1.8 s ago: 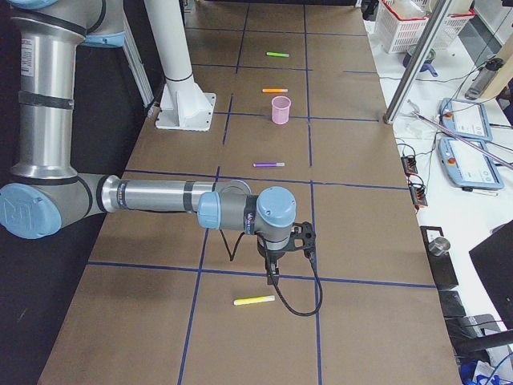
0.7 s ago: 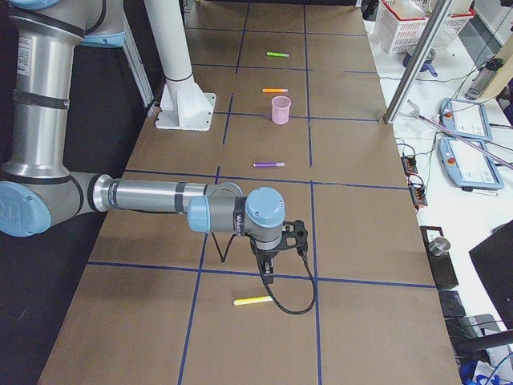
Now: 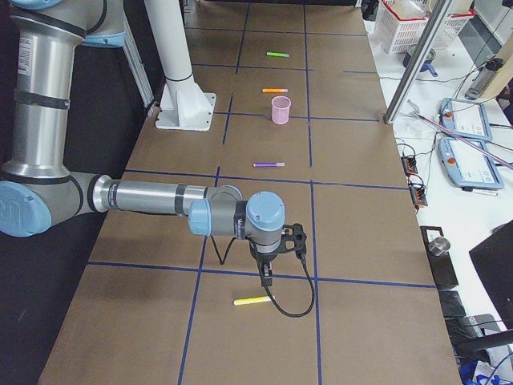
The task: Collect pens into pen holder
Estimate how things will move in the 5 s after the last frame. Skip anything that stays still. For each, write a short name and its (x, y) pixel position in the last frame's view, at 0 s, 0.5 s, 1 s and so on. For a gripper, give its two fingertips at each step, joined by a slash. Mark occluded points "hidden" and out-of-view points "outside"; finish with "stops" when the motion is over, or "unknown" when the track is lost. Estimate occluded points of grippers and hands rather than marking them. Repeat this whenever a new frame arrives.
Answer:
robot's left gripper: outside/(274, 4) (279, 17)/(276, 23) (282, 35)/(278, 42) (284, 42)/(282, 49) (281, 48)/(280, 56) (282, 51)/(280, 59) (282, 54)/(280, 59) (281, 56)/(281, 58) (286, 59)/(286, 60) stops

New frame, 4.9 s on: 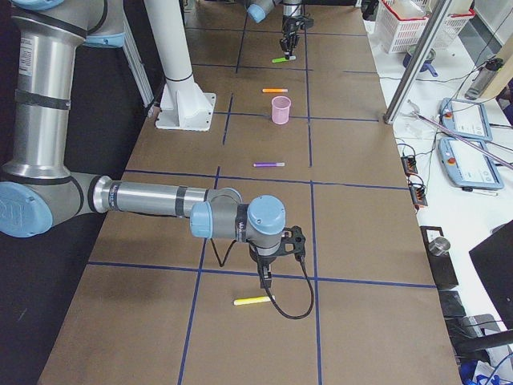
green highlighter pen: (284, 59) (283, 69) (283, 79) (283, 89) (285, 106) hidden hidden hidden hidden hidden hidden
robot's left gripper: (289, 60)/(287, 61) (293, 62)/(291, 64) (287, 72)/(285, 74) (286, 85)/(284, 87) (287, 87)/(284, 91) (291, 80)/(282, 88) (303, 74)/(297, 79) (313, 60)/(309, 67) (316, 48)/(311, 57) stops
robot's right gripper: (261, 253)/(264, 281) (261, 253)/(264, 281) (261, 253)/(264, 281) (261, 253)/(264, 281) (261, 253)/(264, 281) (260, 255)/(263, 284) (256, 268)/(258, 297) (268, 280)/(268, 307) (267, 283)/(267, 308) (262, 290)/(261, 308) (261, 296)/(261, 301)

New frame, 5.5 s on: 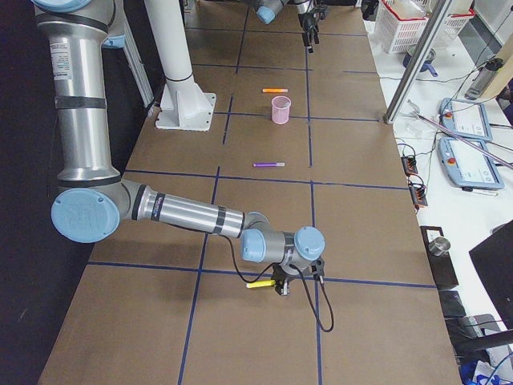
yellow highlighter pen: (266, 283) (279, 228) (292, 172) (298, 128) (289, 105) (281, 83) (284, 87) hidden hidden hidden hidden
robot's left gripper: (317, 44)/(311, 53) (316, 33)/(309, 41) (311, 21)/(307, 29) (308, 17)/(306, 26) (307, 16)/(306, 25) (307, 16)/(306, 25) (307, 16)/(306, 25) (308, 16)/(306, 25) (308, 18)/(306, 27) (301, 40)/(300, 47) (285, 63)/(284, 71)
robot's right gripper: (277, 274)/(278, 279) (302, 230)/(304, 234) (309, 166)/(310, 170) (301, 117)/(302, 120) (289, 86)/(290, 90) (283, 79)/(284, 82) (287, 82)/(288, 85) (290, 85)/(291, 89) (285, 75)/(289, 90) (290, 88)/(295, 104) (301, 104)/(304, 121)

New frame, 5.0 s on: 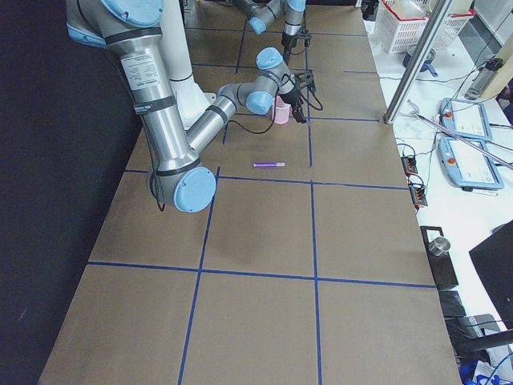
orange highlighter pen: hidden hidden (275, 91) (275, 91) (275, 91) (275, 91) (275, 91) (275, 91) (283, 86) (290, 81) (291, 81)
robot's left gripper: (285, 63)/(283, 71) (276, 78)/(276, 87) (279, 83)/(277, 92) (280, 85)/(278, 92) (280, 86)/(279, 93) (280, 88)/(279, 94) (279, 89)/(279, 94) (279, 91)/(279, 93) (285, 82)/(285, 84) (297, 75)/(296, 77) (292, 82)/(290, 84)
robot's right gripper: (302, 105)/(305, 122) (302, 127)/(304, 146) (294, 145)/(297, 165) (292, 150)/(295, 170) stops

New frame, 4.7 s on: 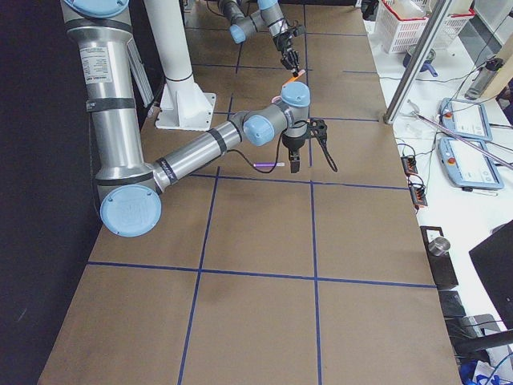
orange highlighter pen: (293, 79) (289, 83) (284, 88) hidden hidden hidden hidden hidden hidden hidden hidden
robot's left gripper: (298, 77)/(296, 78) (289, 83)/(288, 84) (287, 84)/(286, 86) (287, 86)/(285, 88) (286, 82)/(280, 87) (287, 78)/(282, 79) (296, 76)/(291, 82) (302, 72)/(296, 81) stops
robot's right gripper: (292, 152)/(294, 172) (292, 153)/(294, 172) (291, 153)/(293, 173) (291, 154)/(293, 173) (290, 154)/(292, 173) (282, 150)/(282, 167) (278, 150)/(278, 166) (278, 153)/(279, 167) (277, 157)/(276, 169) (274, 159)/(274, 170) (273, 161)/(273, 170)

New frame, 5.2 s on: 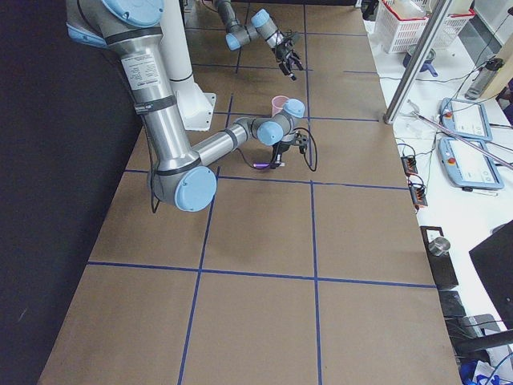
purple highlighter pen: (269, 164) (271, 152) (274, 140) (277, 125) (280, 108) (284, 91) (282, 91) (282, 101) (282, 107) hidden hidden
robot's left gripper: (301, 71)/(295, 81) (301, 71)/(295, 80) (300, 69)/(294, 78) (300, 68)/(294, 78) (306, 62)/(299, 73) (308, 51)/(301, 62) (310, 47)/(302, 58) (310, 46)/(302, 57) (310, 45)/(302, 56) (312, 31)/(305, 41) (309, 9)/(306, 18)
robot's right gripper: (273, 162)/(272, 169) (272, 158)/(272, 161) (275, 145)/(275, 148) (284, 118)/(284, 121) (287, 97)/(287, 100) (286, 90)/(286, 93) (284, 90)/(284, 93) (285, 90)/(285, 93) (285, 87)/(284, 97) (286, 80)/(285, 94) (290, 98)/(291, 113)

